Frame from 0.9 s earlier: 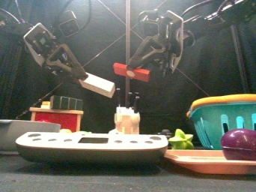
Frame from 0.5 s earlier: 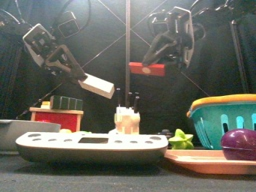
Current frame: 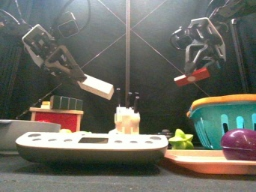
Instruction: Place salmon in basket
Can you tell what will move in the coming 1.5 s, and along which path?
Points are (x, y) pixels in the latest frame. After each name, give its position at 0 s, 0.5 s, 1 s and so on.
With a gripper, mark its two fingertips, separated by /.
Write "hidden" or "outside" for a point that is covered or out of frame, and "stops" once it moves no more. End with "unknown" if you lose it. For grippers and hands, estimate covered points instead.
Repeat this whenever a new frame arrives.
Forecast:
red toy salmon slice: (192, 77) (218, 94) (220, 115) hidden
right gripper: (188, 74)/(192, 76) (212, 94)/(220, 92) (216, 114)/(224, 113) (214, 125)/(227, 124)

